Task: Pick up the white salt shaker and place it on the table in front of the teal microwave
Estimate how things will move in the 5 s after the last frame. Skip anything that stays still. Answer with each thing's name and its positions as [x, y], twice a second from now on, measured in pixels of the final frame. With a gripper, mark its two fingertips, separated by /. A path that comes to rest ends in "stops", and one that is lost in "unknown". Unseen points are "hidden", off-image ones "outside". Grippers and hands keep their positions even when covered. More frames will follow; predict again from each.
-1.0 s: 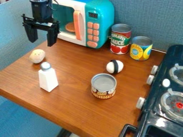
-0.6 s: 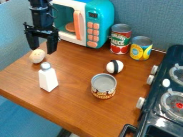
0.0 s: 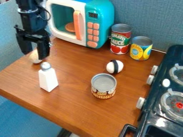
white salt shaker: [48, 78] [48, 78] [48, 78] [50, 73] [53, 66] [64, 58] [75, 50] [72, 52] [69, 54] stops
black robot gripper: [27, 53]/[43, 59] [33, 59]/[48, 66] [38, 66]/[53, 74] [42, 64]/[55, 72] [46, 57]/[57, 63] [58, 50]/[68, 56] [70, 44]/[80, 48] [67, 46]/[77, 50] [62, 50]/[76, 55] [57, 42]/[71, 47] [49, 39]/[64, 43]

